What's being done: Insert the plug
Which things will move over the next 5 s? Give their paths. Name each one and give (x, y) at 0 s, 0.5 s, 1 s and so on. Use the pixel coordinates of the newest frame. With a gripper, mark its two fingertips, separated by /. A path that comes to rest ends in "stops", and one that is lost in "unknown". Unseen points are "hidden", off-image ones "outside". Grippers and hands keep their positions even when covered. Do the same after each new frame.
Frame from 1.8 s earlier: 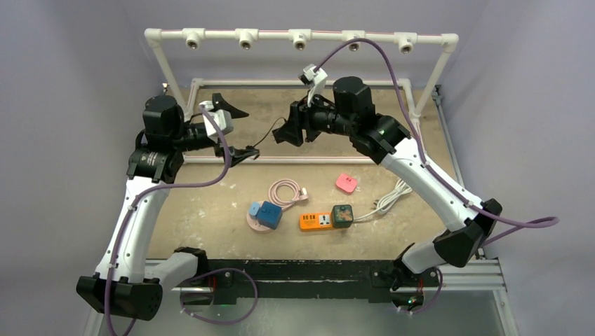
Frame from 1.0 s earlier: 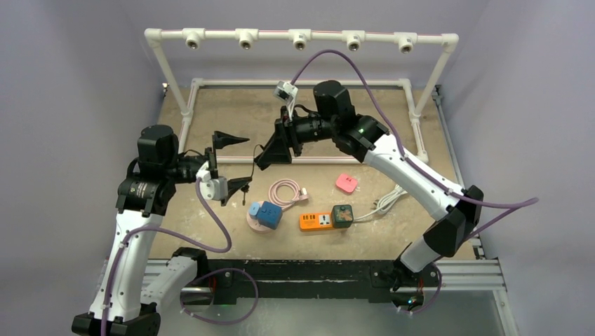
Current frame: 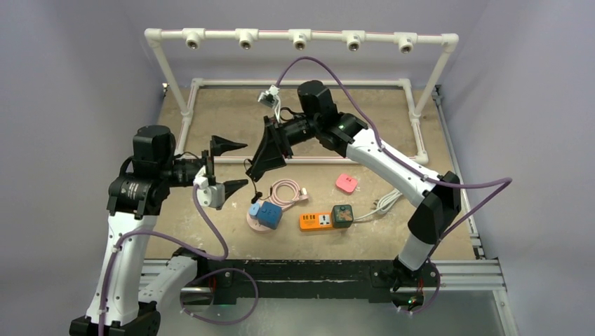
black power adapter plug: (254, 173) (247, 176) (247, 176) (253, 165) (262, 144) (262, 132) (261, 128) (255, 154) (268, 175) stops
robot's left gripper: (249, 147)/(249, 180) (253, 161)/(250, 183) (251, 174)/(250, 180) (254, 170)/(254, 177) (260, 135)/(261, 140) (259, 131)/(260, 135) (258, 129)/(259, 133) (258, 127)/(261, 137) (260, 136)/(260, 136) (255, 171)/(256, 179) (263, 183)/(261, 190)
robot's right gripper: (253, 172)/(252, 165) (245, 174)/(243, 168) (246, 177)/(245, 169) (263, 154)/(266, 142) (282, 153)/(287, 130) (271, 144)/(273, 128) (265, 141)/(266, 138) (270, 143)/(270, 143) (273, 149)/(275, 145) (287, 166)/(295, 162) (293, 165)/(300, 162)

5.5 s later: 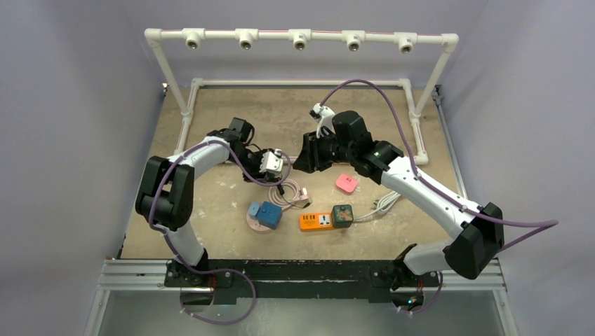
black power adapter plug: (269, 176) (269, 176) (281, 133) (265, 100) (260, 95) (260, 97) (260, 99) (262, 100) (269, 96) (269, 108) (264, 117)
robot's left gripper: (270, 171)/(267, 182) (271, 173)/(269, 180) (283, 139)/(284, 146) (261, 95)/(264, 94) (258, 99)/(262, 94) (258, 101)/(262, 95) (258, 101)/(261, 95) (253, 104)/(264, 88) (239, 92)/(258, 126) (251, 104)/(256, 137) (255, 123)/(254, 142)
robot's right gripper: (294, 165)/(301, 162) (295, 167)/(301, 165) (297, 152)/(310, 146) (295, 125)/(309, 116) (262, 125)/(279, 117) (252, 110)/(272, 103) (252, 100)/(264, 97) (261, 101)/(267, 100) (271, 98)/(277, 99) (269, 111)/(274, 113) (264, 120)/(268, 123)

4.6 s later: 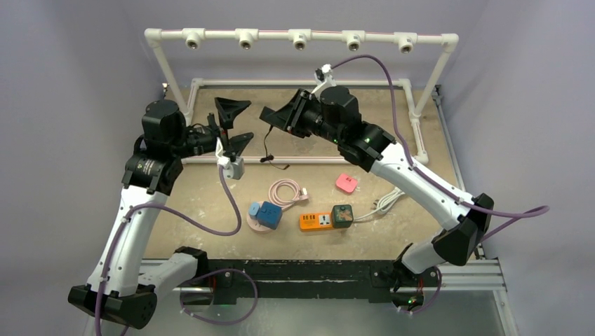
black power adapter plug: (269, 116) (262, 117) (259, 116) (259, 115) (262, 116) (272, 126) (282, 145) (285, 156) (288, 168) (297, 188) (311, 213)
robot's left gripper: (252, 106)/(254, 134) (254, 122)/(255, 137) (259, 116)/(261, 124) (258, 114)/(261, 122) (258, 113)/(260, 118) (269, 124)/(271, 131) (279, 148)/(279, 155) (279, 157)/(279, 163) (276, 145)/(277, 177) (259, 156)/(266, 188) (260, 162)/(266, 193)
robot's right gripper: (268, 118)/(273, 120) (262, 119)/(266, 122) (258, 119)/(261, 123) (260, 119)/(262, 123) (260, 117)/(269, 125) (285, 128)/(299, 105) (290, 154)/(291, 121) (278, 157)/(277, 152) (285, 165)/(284, 158) (276, 190)/(275, 184) (310, 218)/(310, 212)

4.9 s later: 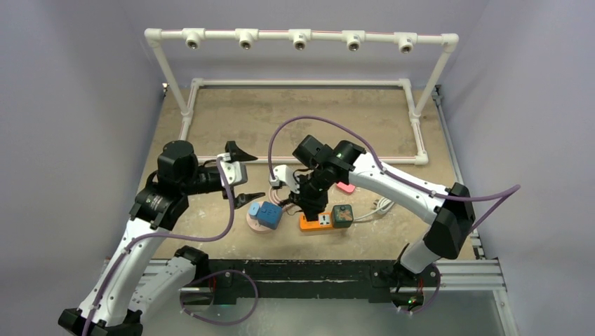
black power adapter plug: (310, 213) (317, 214) (320, 215) (322, 216) (323, 218) stops
robot's right gripper: (306, 216)/(306, 210) (313, 221)/(314, 215) (311, 216)/(311, 211) (315, 217)/(316, 212) (318, 221)/(319, 215) stops

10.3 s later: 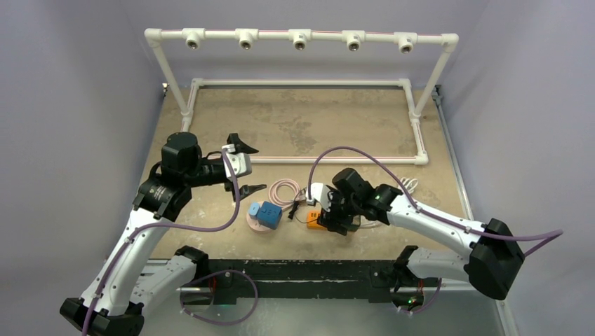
robot's right gripper: (327, 229)/(331, 210) (328, 216)/(329, 212) (332, 218)/(332, 218) (331, 217)/(331, 217) (322, 176)/(331, 162) (338, 172)/(361, 162) (333, 182)/(358, 182) (333, 187)/(357, 190) (331, 180)/(354, 182) (327, 186)/(350, 185) (331, 186)/(349, 186)

